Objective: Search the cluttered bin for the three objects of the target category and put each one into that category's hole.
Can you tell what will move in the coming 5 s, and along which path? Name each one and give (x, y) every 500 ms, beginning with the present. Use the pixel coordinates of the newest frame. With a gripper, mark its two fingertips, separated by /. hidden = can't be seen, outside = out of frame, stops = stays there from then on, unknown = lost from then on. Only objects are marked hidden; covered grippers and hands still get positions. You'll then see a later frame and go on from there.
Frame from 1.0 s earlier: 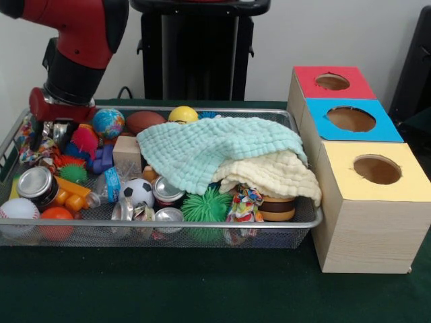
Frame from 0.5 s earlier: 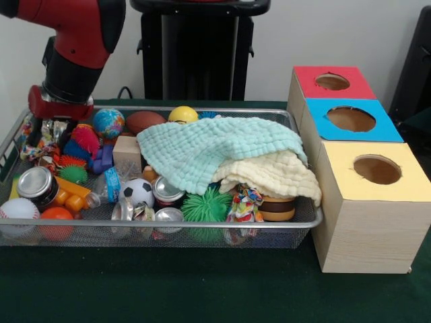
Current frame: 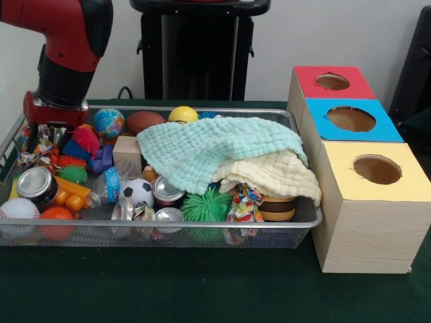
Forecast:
multicolored crumpled paper: (36, 146) (37, 150) (38, 150) (44, 149) (74, 148) (99, 144) (121, 139) (145, 131) (170, 120) stops
orange tiger-striped object: (48, 160) (47, 159) (47, 159) (51, 160) (79, 163) (106, 160) (128, 153) (154, 145) (177, 135) (183, 142) (185, 144)
multicolored spiky caterpillar toy: (77, 155) (77, 155) (77, 155) (81, 155) (104, 153) (122, 152) (115, 154) (93, 158) (85, 160) stops
wooden block: (127, 153) (127, 153) (127, 153) (129, 153) (137, 153) (147, 152) (148, 152) (139, 153) (135, 153) stops
gripper: (53, 153)/(32, 153) (54, 159)/(32, 159) (40, 164)/(38, 164) (45, 163)/(45, 163) (81, 160)/(80, 160) (104, 156)/(103, 156) (128, 148)/(127, 148) (155, 140)/(154, 140) (178, 128)/(177, 128) (196, 119)/(174, 125) (198, 115)/(176, 121)

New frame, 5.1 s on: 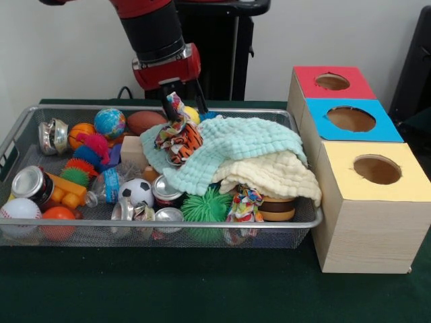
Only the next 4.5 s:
gripper: (197, 115)/(175, 120) (197, 113)/(174, 118) (205, 111)/(179, 116) (216, 115)/(190, 120) (200, 123)/(175, 127) (190, 126)/(166, 130) (187, 127)/(162, 130) (183, 129)/(158, 133) (180, 136)/(153, 139) (184, 138)/(156, 141)

